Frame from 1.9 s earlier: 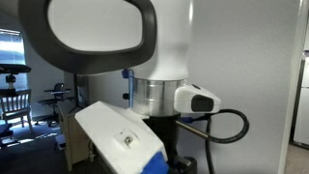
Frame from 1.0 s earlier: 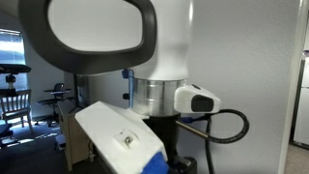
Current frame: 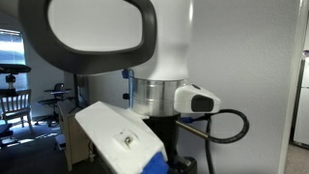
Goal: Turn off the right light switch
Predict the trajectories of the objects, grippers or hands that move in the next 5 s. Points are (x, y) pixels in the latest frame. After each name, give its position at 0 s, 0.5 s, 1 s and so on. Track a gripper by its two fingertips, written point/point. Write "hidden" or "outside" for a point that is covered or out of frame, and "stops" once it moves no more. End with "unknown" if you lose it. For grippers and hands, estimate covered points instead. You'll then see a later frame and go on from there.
gripper: outside outside/(139, 172) (171, 168)/(139, 154) (173, 130)/(144, 129) (176, 127)/(146, 128) (159, 103)/(136, 110) (155, 99)/(133, 107) (154, 94)/(135, 103) (158, 88)/(145, 98) (163, 83)/(153, 94) (160, 83)/(150, 94)

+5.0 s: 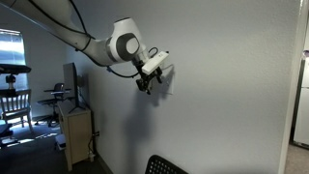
gripper: (160, 83)/(150, 94) (160, 86)/(150, 96) (160, 81)/(150, 91) (165, 83)/(155, 93) (165, 83)/(155, 93) (166, 82)/(155, 92) (166, 82)/(156, 92) (166, 82)/(156, 92) (166, 82)/(155, 92) (166, 82)/(155, 92) (165, 78)/(154, 87)

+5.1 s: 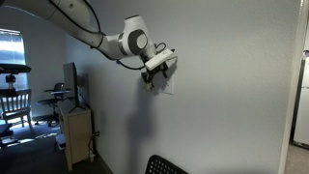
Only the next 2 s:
gripper: (165, 78)/(154, 87) (168, 83)/(156, 91) (168, 86)/(156, 93) (163, 83)/(149, 90) (151, 88)/(135, 92)

